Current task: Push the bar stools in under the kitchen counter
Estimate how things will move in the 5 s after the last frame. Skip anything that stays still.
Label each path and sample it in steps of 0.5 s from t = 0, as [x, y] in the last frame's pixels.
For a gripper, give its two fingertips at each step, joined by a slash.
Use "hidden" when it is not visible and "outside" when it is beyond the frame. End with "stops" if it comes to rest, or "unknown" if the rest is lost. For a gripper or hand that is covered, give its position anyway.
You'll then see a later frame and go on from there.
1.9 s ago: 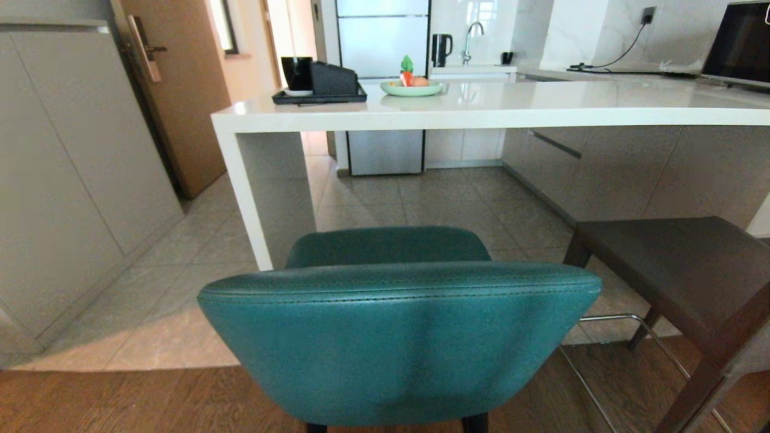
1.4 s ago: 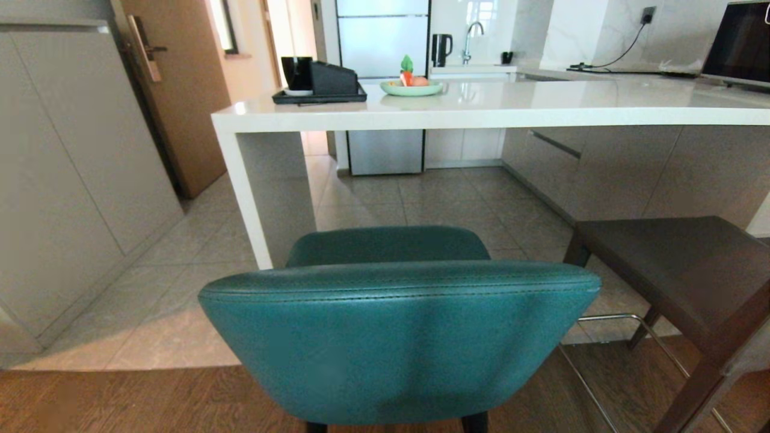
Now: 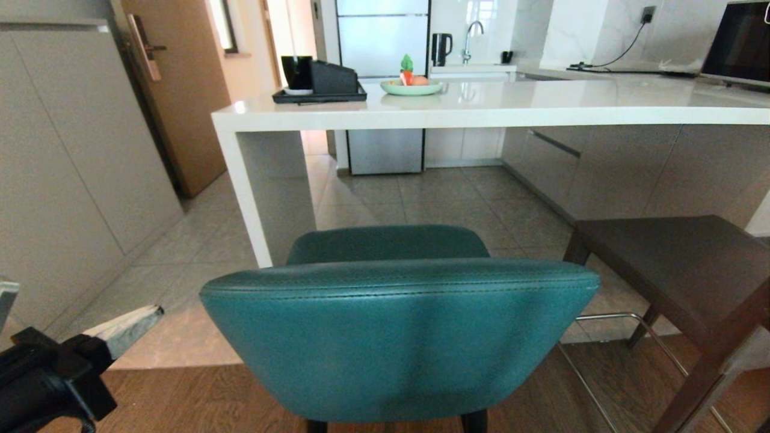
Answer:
teal bar stool: [395, 337] [395, 337] [395, 337] [394, 337] [391, 334] [380, 324] [375, 315] [382, 306] [390, 297] [391, 298] [392, 291]
robot's left gripper: [160, 302]/[162, 302] [210, 298]/[212, 298] [240, 287]/[242, 288] [248, 289]/[250, 289] [253, 290]/[255, 291] [249, 295]/[251, 296] [252, 296]/[254, 297] [270, 264]/[272, 264] [277, 256]/[278, 256] [269, 261]/[271, 261] [270, 261]/[272, 262]
robot's right gripper: [762, 304]/[764, 304] [656, 267]/[658, 266] [608, 260]/[610, 259] [558, 263]/[560, 262] [526, 268]/[527, 267] [516, 258]/[518, 258] [506, 244]/[508, 243] [513, 247]/[515, 246] [509, 238]/[511, 237] stops

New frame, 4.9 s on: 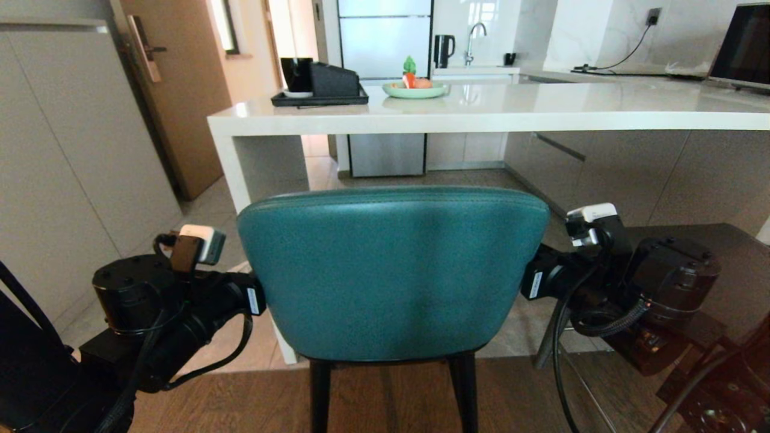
teal bar stool: [392, 292] [392, 287] [388, 292] [384, 297] [394, 292] [399, 309] [399, 309] [402, 306] [398, 300] [395, 296] [387, 304]
robot's left gripper: [270, 261]/[272, 261] [270, 272]/[272, 272] [267, 284]/[268, 285] [267, 297]/[269, 297] [265, 274]/[266, 274] [263, 270]/[265, 270] [242, 317]/[244, 317] [298, 329]/[300, 329] [290, 307]/[292, 307] [280, 303]/[282, 303] [278, 316]/[280, 316]
robot's right gripper: [512, 238]/[514, 238] [513, 246]/[514, 245] [508, 248]/[510, 247] [500, 252]/[502, 252] [520, 259]/[521, 259] [520, 263]/[522, 262] [549, 240]/[550, 240] [525, 206]/[526, 206] [495, 214]/[497, 214] [488, 232]/[489, 232] [497, 227]/[498, 226]

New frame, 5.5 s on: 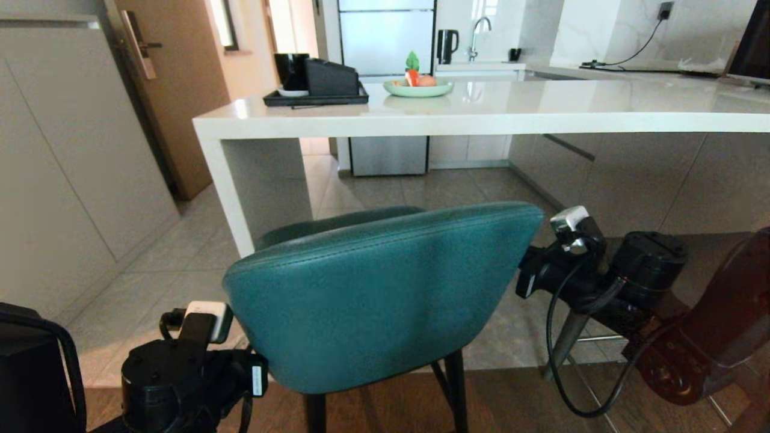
teal bar stool: [379, 312] [371, 315] [365, 318] [366, 318] [364, 318] [366, 319] [371, 321] [381, 318] [385, 318] [381, 321] [373, 325]
robot's left gripper: [256, 327]/[258, 327] [222, 313]/[224, 313] [216, 303]/[218, 302] [220, 292]/[222, 292] [227, 286]/[229, 286] [234, 279]/[236, 279] [250, 272]/[252, 272] [256, 269]/[258, 269] [267, 253]/[269, 253] [266, 266]/[268, 266] [196, 264]/[198, 264]
robot's right gripper: [489, 235]/[490, 234] [499, 278]/[500, 277] [497, 285]/[498, 283] [523, 252]/[524, 251] [491, 230]/[492, 229] [462, 235]/[463, 234] [471, 245]/[472, 244] [483, 235]/[484, 234] [488, 232]/[489, 231] stops

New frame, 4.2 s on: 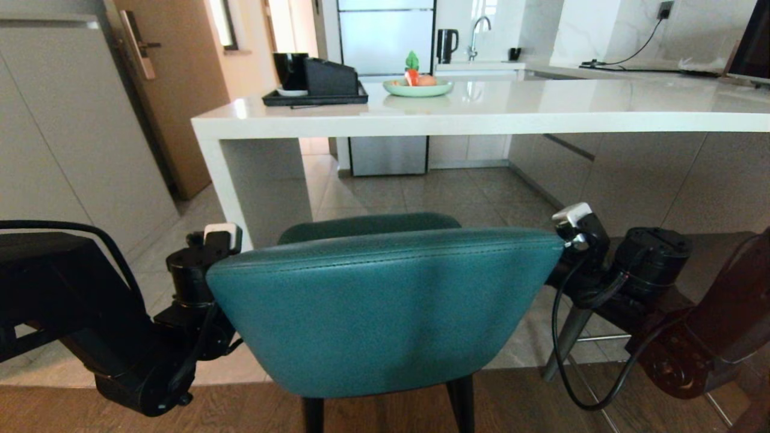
teal bar stool: [385, 319] [378, 323] [371, 327] [371, 327] [375, 324] [380, 322] stops
robot's left gripper: [270, 258]/[272, 258] [243, 273]/[245, 273] [178, 263]/[179, 263] [195, 281]/[197, 281] [233, 272]/[235, 272] [244, 266]/[246, 266] stops

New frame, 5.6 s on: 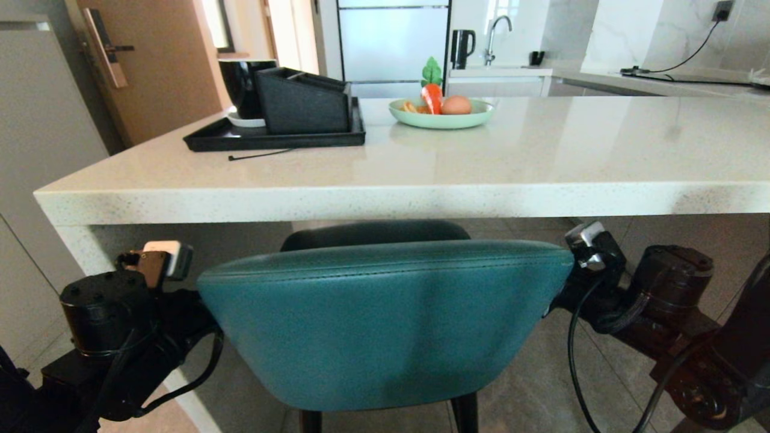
teal bar stool: [384, 327] [383, 327] [383, 327] [383, 327] [383, 327] [383, 327] [383, 327] [383, 327] [383, 323] [382, 303] [382, 280]
robot's left gripper: [235, 273]/[237, 273] [186, 278]/[188, 278] [166, 312]/[168, 312] [100, 320]/[103, 320] outside outside outside outside outside stops
robot's right gripper: [510, 250]/[512, 249] [583, 244]/[584, 243] [627, 273]/[628, 272] [729, 267]/[731, 266] outside outside outside outside stops

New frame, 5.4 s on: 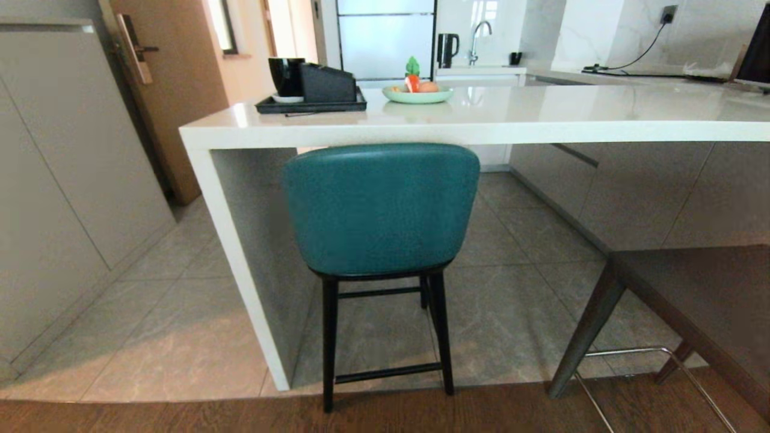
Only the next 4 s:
teal bar stool: [381, 262] [381, 257] [353, 256] [308, 256] [267, 256] [233, 255] [210, 254] [205, 249] [215, 239]

